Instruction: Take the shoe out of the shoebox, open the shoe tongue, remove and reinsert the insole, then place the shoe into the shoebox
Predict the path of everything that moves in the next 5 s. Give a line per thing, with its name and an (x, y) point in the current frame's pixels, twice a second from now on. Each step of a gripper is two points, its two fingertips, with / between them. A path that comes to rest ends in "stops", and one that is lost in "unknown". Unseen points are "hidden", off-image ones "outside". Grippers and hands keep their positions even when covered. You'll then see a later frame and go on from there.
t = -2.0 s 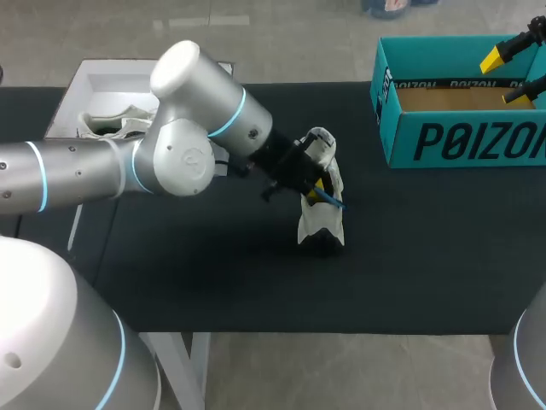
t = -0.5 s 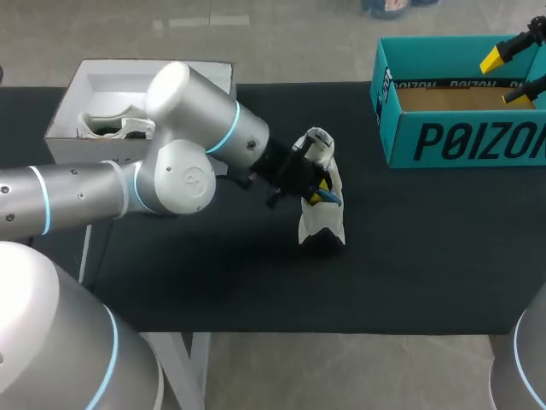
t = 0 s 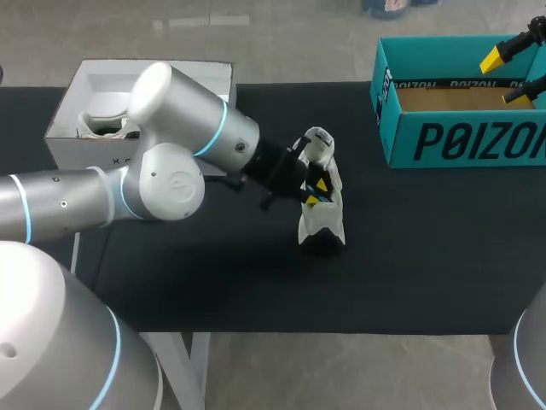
robot's left gripper: (324, 192)/(319, 200) (323, 203)/(322, 204) (327, 181)/(312, 204) (319, 194)/(317, 196) (313, 195)/(313, 195) (313, 203)/(313, 203) (319, 201)/(319, 201) (309, 200)/(309, 200) (316, 207)/(316, 207) (312, 213)/(312, 213) (312, 221)/(312, 221)

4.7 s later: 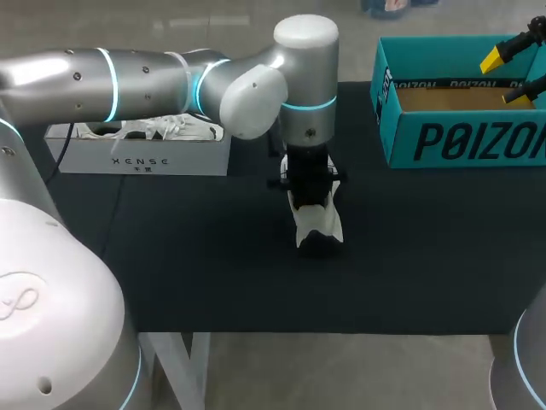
robot's left gripper: (306, 220)/(306, 220) (315, 222)/(315, 222) (323, 221)/(323, 221) (326, 211)/(326, 211) (325, 193)/(322, 194) (335, 186)/(303, 193) (338, 179)/(299, 185) (329, 149)/(290, 158) (325, 153)/(313, 156) (313, 178)/(313, 178) (324, 172)/(324, 172)

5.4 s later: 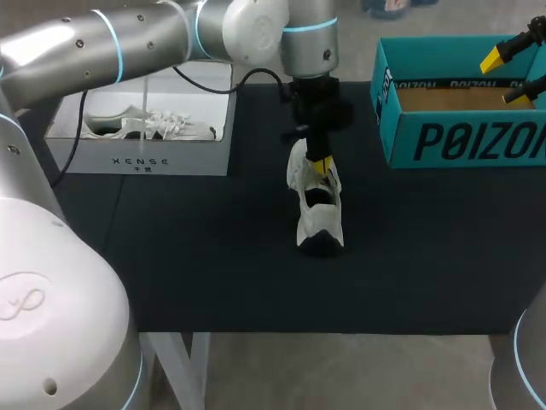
white sneaker with black logo: (317, 196) (317, 196) (317, 196) (317, 196) (317, 196) (317, 196) (316, 196) (326, 164) (324, 156) (322, 149) (313, 143)
robot's left gripper: (321, 172)/(321, 172) (324, 178)/(324, 178) (333, 174)/(333, 174) (341, 181)/(341, 184) (329, 195)/(327, 224) (321, 212)/(321, 246) (321, 238)/(320, 249) (298, 206)/(294, 211) (292, 192)/(287, 196) (259, 164)/(252, 166) (261, 163)/(254, 164)

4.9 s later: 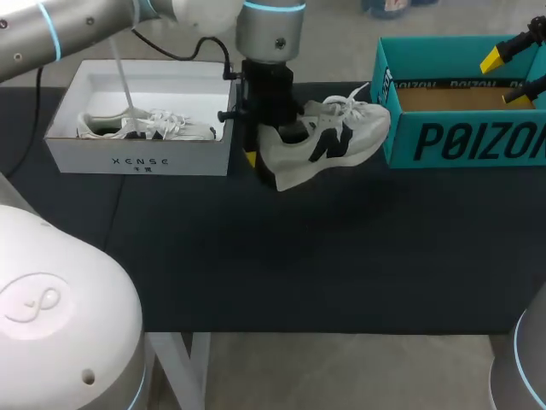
white sneaker with black logo: (320, 143) (287, 143) (248, 133) (195, 92) (179, 84) (163, 76) (156, 75) (155, 80) (156, 88) (162, 100) (164, 102)
robot's left gripper: (261, 163)/(253, 164) (251, 157)/(244, 158) (169, 140)/(161, 139) (120, 86)/(113, 85) (121, 76)/(114, 75) (100, 65)/(93, 64) (80, 63)/(74, 61) (81, 64)/(75, 63) (98, 82)/(92, 80) (109, 102)/(102, 100) (119, 83)/(86, 80)

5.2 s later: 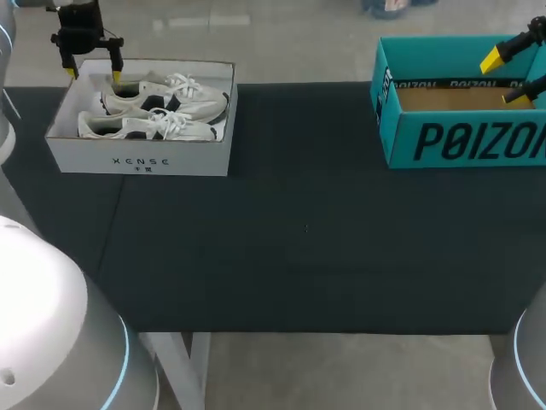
white sneaker with black logo: (146, 134) (146, 134) (146, 134) (146, 134) (146, 134) (146, 134) (147, 134) (148, 129) (143, 109) (141, 104) (171, 90)
robot's left gripper: (114, 81)/(78, 78) (109, 106)/(71, 104) (101, 124)/(61, 121) (100, 125)/(60, 123) (102, 131)/(63, 128) (102, 134)/(76, 131) (97, 141)/(74, 138) (88, 138)/(83, 138) (82, 111)/(76, 111) (78, 109)/(72, 109) (106, 102)/(100, 104)

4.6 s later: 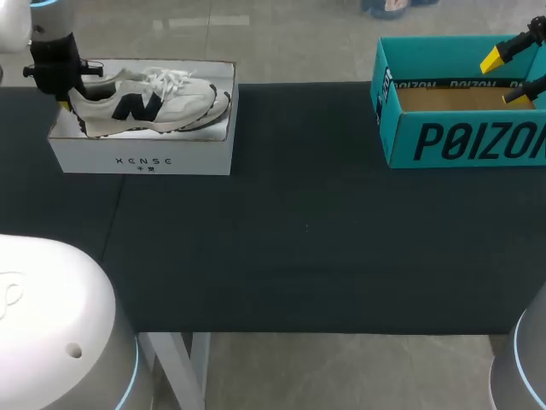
white sneaker with black logo: (141, 103) (178, 87) (224, 124) (270, 161) (308, 195) (310, 220) stops
robot's left gripper: (78, 109)/(72, 109) (117, 103)/(111, 104) (179, 120)/(173, 120) (221, 154)/(215, 154) (238, 195)/(232, 194) (240, 215)/(234, 214) (248, 215)/(229, 212) (250, 186)/(207, 181) (265, 163)/(222, 163) (263, 141)/(226, 153) (262, 127)/(240, 148)

